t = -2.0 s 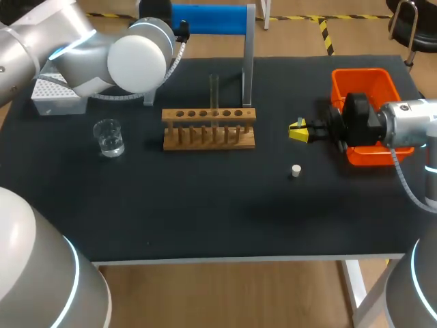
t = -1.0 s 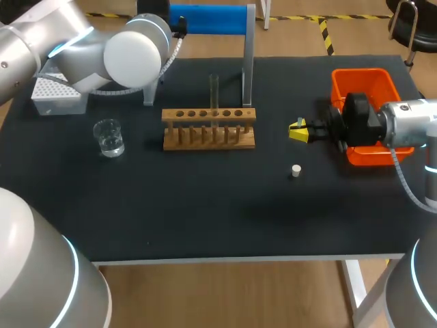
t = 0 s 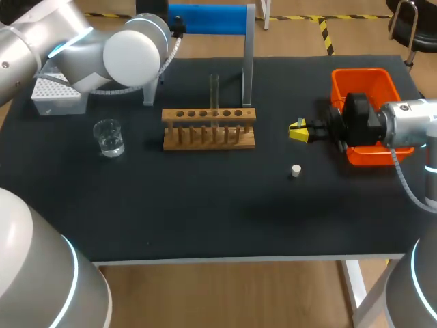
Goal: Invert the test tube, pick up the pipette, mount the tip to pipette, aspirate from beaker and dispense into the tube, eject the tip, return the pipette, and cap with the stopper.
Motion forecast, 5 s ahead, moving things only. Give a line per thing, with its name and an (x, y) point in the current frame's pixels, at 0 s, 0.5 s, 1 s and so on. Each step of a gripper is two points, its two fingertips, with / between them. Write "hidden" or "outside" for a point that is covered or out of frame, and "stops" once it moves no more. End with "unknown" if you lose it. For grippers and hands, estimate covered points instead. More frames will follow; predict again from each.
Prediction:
white and blue pipette: (159, 39) (160, 37) (160, 36) (160, 32) (160, 23) (163, 23) (162, 23) (161, 22) (153, 16) (161, 22) (167, 33)
robot's left gripper: (148, 18)/(174, 19) (153, 18)/(168, 19) (156, 19)/(165, 19) (155, 10)/(164, 11) outside/(167, 0) outside/(171, 1) outside/(169, 1) outside outside outside (173, 8)/(176, 14)

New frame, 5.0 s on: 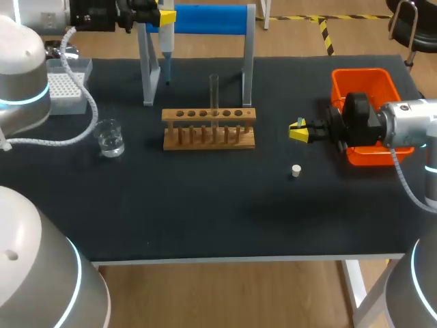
white and blue pipette: (167, 33) (175, 37) (192, 43) (211, 49) (218, 50) stops
translucent blue pipette tip: (298, 128) (298, 128) (298, 128) (298, 128) (298, 128) (298, 128) (298, 128) (296, 128) (280, 131) (257, 134) (243, 133)
robot's left gripper: (173, 8)/(176, 14) (180, 10)/(182, 16) (200, 20)/(202, 26) (218, 23)/(222, 30) (225, 25)/(229, 32) stops
robot's right gripper: (287, 133)/(287, 131) (287, 133)/(287, 131) (287, 133)/(287, 131) (287, 133)/(287, 131) (287, 133)/(287, 131) (287, 133)/(287, 131) (287, 133)/(287, 131) (287, 133)/(287, 131) (269, 130)/(269, 129) (246, 142)/(246, 141) (230, 136)/(230, 135)

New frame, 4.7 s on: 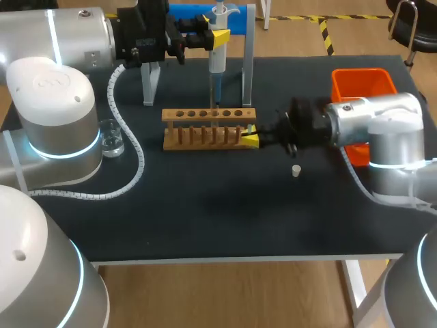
translucent blue pipette tip: (249, 135) (239, 131) (229, 127) (220, 123) (219, 120) (217, 117) (216, 115) (217, 114) (217, 114) (217, 113) (217, 110)
robot's right gripper: (240, 140)/(239, 138) (224, 135)/(224, 133) (214, 131)/(214, 129) (210, 126)/(209, 125) (206, 122)/(206, 120) (205, 119)/(205, 117) (206, 117)/(205, 115) (206, 116)/(205, 114) (206, 118)/(206, 116) (207, 116)/(206, 114) (205, 114)/(205, 112)

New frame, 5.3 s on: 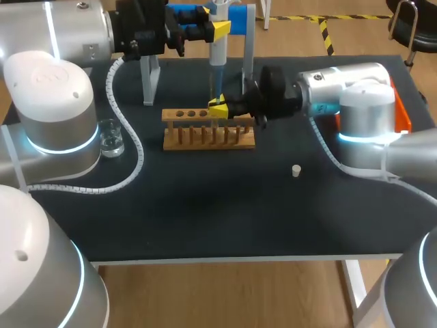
white and blue pipette: (218, 42) (218, 49) (218, 49) (218, 49) (207, 49) (196, 49) (160, 51) (115, 53) (96, 56) (90, 59) (89, 58)
translucent blue pipette tip: (217, 107) (216, 113) (216, 113) (216, 113) (206, 111) (197, 110) (163, 109) (124, 110) (108, 112) (103, 114) (101, 113)
robot's left gripper: (225, 18)/(229, 25) (225, 23)/(229, 30) (225, 23)/(229, 30) (225, 23)/(229, 30) (225, 23)/(229, 30) (215, 23)/(219, 30) (161, 26)/(164, 33) (113, 29)/(116, 37) (96, 37)/(99, 44) (91, 39)/(94, 46) (90, 38)/(93, 45)
robot's right gripper: (206, 109)/(206, 107) (212, 120)/(208, 107) (244, 145)/(237, 119) (267, 149)/(260, 122) stops

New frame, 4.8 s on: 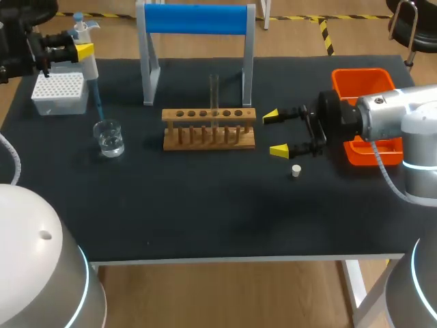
robot's right gripper: (267, 150)/(260, 123) (267, 150)/(260, 123) (266, 151)/(259, 124) (231, 157)/(230, 129) (200, 163)/(203, 134) (175, 173)/(180, 143) (159, 174)/(167, 145) (144, 168)/(156, 140) (140, 164)/(154, 137) (139, 162)/(154, 136) (141, 159)/(156, 133)

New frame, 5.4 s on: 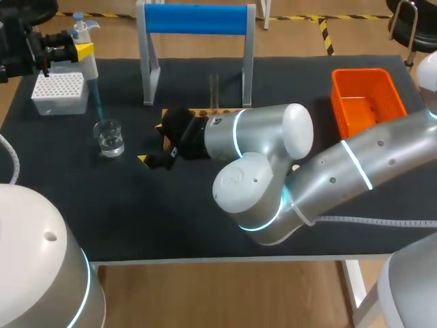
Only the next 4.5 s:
white and blue pipette: (89, 58) (89, 58) (89, 58) (89, 58) (89, 59) (90, 62) (91, 66) (92, 71) (94, 75) (95, 77)
translucent blue pipette tip: (100, 113) (100, 113) (100, 113) (100, 113) (101, 113) (103, 116) (105, 119) (106, 122) (108, 125) (109, 127)
robot's left gripper: (89, 38)/(93, 45) (89, 38)/(93, 45) (89, 38)/(93, 45) (89, 38)/(93, 45) (89, 38)/(93, 45) (90, 41)/(93, 47) (91, 46)/(95, 52) (93, 52)/(96, 58) (95, 56)/(98, 62) (96, 59)/(99, 65)

